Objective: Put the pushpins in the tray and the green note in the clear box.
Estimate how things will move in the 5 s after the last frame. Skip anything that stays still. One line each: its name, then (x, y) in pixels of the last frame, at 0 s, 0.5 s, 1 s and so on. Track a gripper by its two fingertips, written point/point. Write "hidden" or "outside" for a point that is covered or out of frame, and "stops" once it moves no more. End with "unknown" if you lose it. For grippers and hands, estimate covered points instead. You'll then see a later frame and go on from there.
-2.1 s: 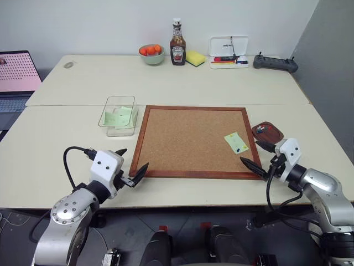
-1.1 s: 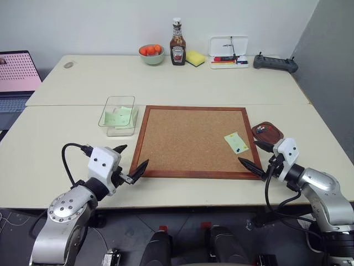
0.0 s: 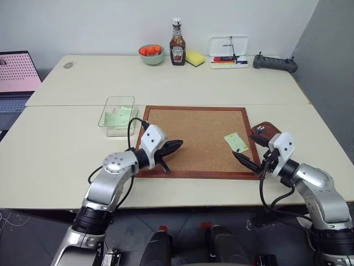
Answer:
yellow pushpin: (231, 136) (232, 136) (232, 136) (231, 134) (230, 133) (229, 130) hidden (269, 133) (267, 133) (264, 133) hidden
left gripper: (183, 141)/(183, 142) (188, 149)/(188, 151) (189, 150)/(189, 152) (189, 151)/(190, 153) (189, 152)/(190, 154) (190, 154)/(190, 155) stops
right gripper: (232, 152)/(248, 136) (225, 140)/(241, 128) (227, 140)/(238, 133) (229, 136)/(234, 132) (229, 133)/(232, 130) (228, 129)/(230, 128) (254, 128)/(256, 126) (269, 132)/(271, 130) (262, 139)/(270, 132) (253, 147)/(270, 131) (242, 149)/(255, 138)

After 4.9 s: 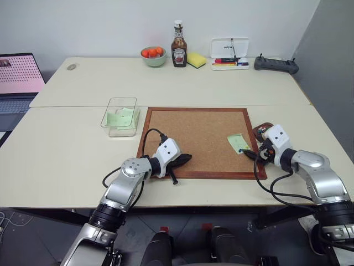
yellow pushpin: (247, 147) (247, 147) (246, 145) (255, 138) (267, 135) (269, 135) (268, 135) (268, 135) (268, 135) hidden hidden
right gripper: (241, 150)/(256, 137) (244, 148)/(248, 144) (244, 144)/(246, 142) (254, 138)/(255, 136) (266, 136)/(268, 134) (268, 136)/(270, 134) (265, 140)/(275, 129) (266, 140)/(279, 127) (269, 138)/(284, 125) (242, 148)/(258, 135) (237, 157)/(247, 146)

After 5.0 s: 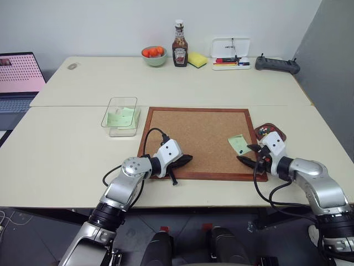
green paper note: (240, 145) (240, 145) (241, 145) (239, 135) (230, 125) (226, 121) (224, 120) stops
blue pushpin: (241, 151) (241, 151) (241, 151) (240, 142) (231, 133) (227, 130) (224, 128) (222, 127) (221, 125) hidden hidden
left gripper: (192, 156)/(193, 158) (192, 156)/(193, 158) (192, 156)/(193, 158) (193, 155)/(193, 157) (200, 131)/(207, 135) (214, 123)/(222, 125) (222, 116)/(225, 117) (222, 116)/(223, 117) (219, 117)/(220, 118) stops
right gripper: (237, 157)/(247, 146) (238, 154)/(244, 147) (239, 152)/(242, 149) (238, 142)/(240, 139) (230, 133)/(231, 131) (225, 130)/(226, 128) (222, 129)/(223, 127) (220, 127)/(222, 125) (220, 124)/(221, 122) (222, 120)/(223, 118) (223, 119)/(225, 117)

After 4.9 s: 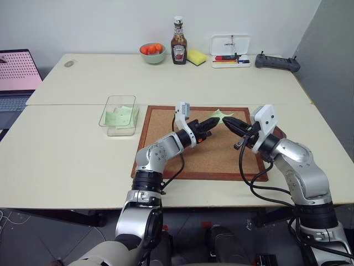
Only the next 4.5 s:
green paper note: (221, 118) (221, 122) (216, 124) (213, 125) (209, 124) (147, 103) (108, 106) (113, 110) (119, 114) (119, 115)
yellow pushpin: hidden hidden hidden hidden (269, 135) hidden (281, 141) hidden hidden (276, 139)
left gripper: (219, 117)/(220, 119) (218, 120)/(220, 121) (213, 122)/(215, 123) (211, 123)/(212, 124) (207, 121)/(209, 123) (145, 100)/(146, 101) (106, 100)/(107, 102) (116, 103)/(124, 109) (126, 105)/(141, 117) (137, 119)/(153, 131)
right gripper: (222, 120)/(223, 117) (227, 116)/(229, 114) (250, 118)/(252, 116) (267, 138)/(269, 136) (264, 139)/(272, 129) (217, 126)/(232, 107) (176, 137)/(187, 115) (187, 137)/(200, 116) (199, 136)/(213, 116) (209, 139)/(223, 122)

